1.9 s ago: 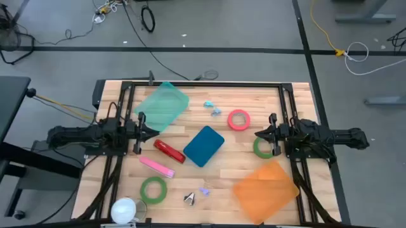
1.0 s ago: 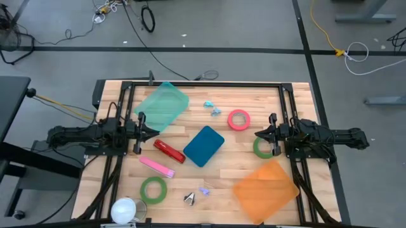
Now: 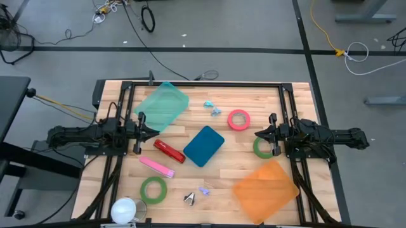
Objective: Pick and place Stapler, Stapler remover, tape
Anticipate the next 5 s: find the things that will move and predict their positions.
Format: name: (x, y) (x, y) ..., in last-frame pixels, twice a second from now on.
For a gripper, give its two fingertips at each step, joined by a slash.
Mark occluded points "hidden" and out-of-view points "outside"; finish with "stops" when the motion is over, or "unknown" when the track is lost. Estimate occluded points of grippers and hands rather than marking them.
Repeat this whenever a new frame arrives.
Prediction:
robot's right gripper: (255, 134)/(255, 134) (255, 134)/(255, 134) (255, 134)/(255, 134) (255, 134)/(255, 134) (255, 134)/(255, 134) (255, 134)/(255, 133) (260, 126)/(260, 125) (264, 120)/(264, 119) (265, 112)/(265, 112) (263, 108)/(263, 107) (257, 113)/(257, 112)

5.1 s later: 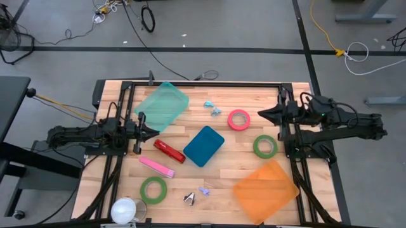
robot's right gripper: (257, 114)/(257, 113) (255, 116)/(255, 116) (253, 124)/(253, 124) (254, 133)/(254, 132) (257, 138)/(257, 138) (256, 141)/(256, 140) (255, 141)/(255, 141) (259, 143)/(259, 142) (258, 145)/(258, 144) stops

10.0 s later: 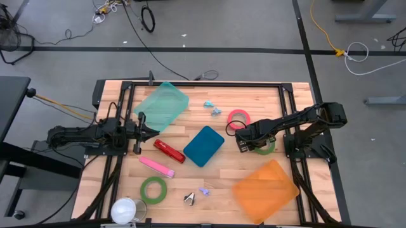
green tape roll: (263, 143) (263, 143) (257, 142) (254, 157) (259, 178) (259, 185) (257, 189) (256, 193) stops
robot's right gripper: (252, 147)/(256, 145) (251, 146)/(255, 145) (248, 148)/(251, 145) (259, 172)/(257, 168) (271, 188)/(267, 185) (272, 194)/(268, 191) (269, 197)/(265, 195) (269, 198)/(263, 196) (272, 200)/(261, 195) (256, 178)/(249, 168) (241, 145)/(239, 134)

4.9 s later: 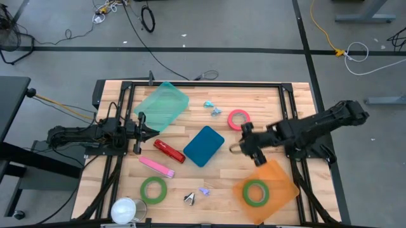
robot's right gripper: (243, 151)/(239, 141) (239, 132)/(240, 122) (236, 128)/(237, 118) (235, 126)/(237, 117) (235, 128)/(238, 120) (235, 127)/(237, 118) (236, 129)/(238, 120) (234, 130)/(237, 122) (233, 133)/(236, 125) stops

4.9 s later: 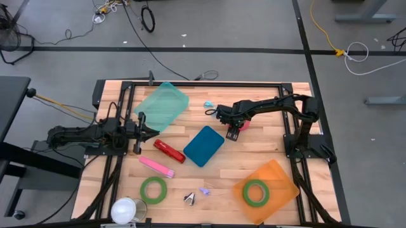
pink tape roll: (239, 121) (238, 120) (238, 120) (240, 119) (242, 119) (242, 127) (240, 136) (238, 145) (240, 157) (249, 172) (257, 183)
robot's right gripper: (233, 130)/(235, 125) (233, 130)/(235, 126) (234, 130)/(235, 127) (235, 128)/(236, 125) (242, 128)/(242, 125) (244, 140)/(243, 136) (246, 151)/(244, 147) (243, 157)/(241, 153) (248, 169)/(245, 166) (259, 185)/(256, 182) (272, 194)/(268, 191)

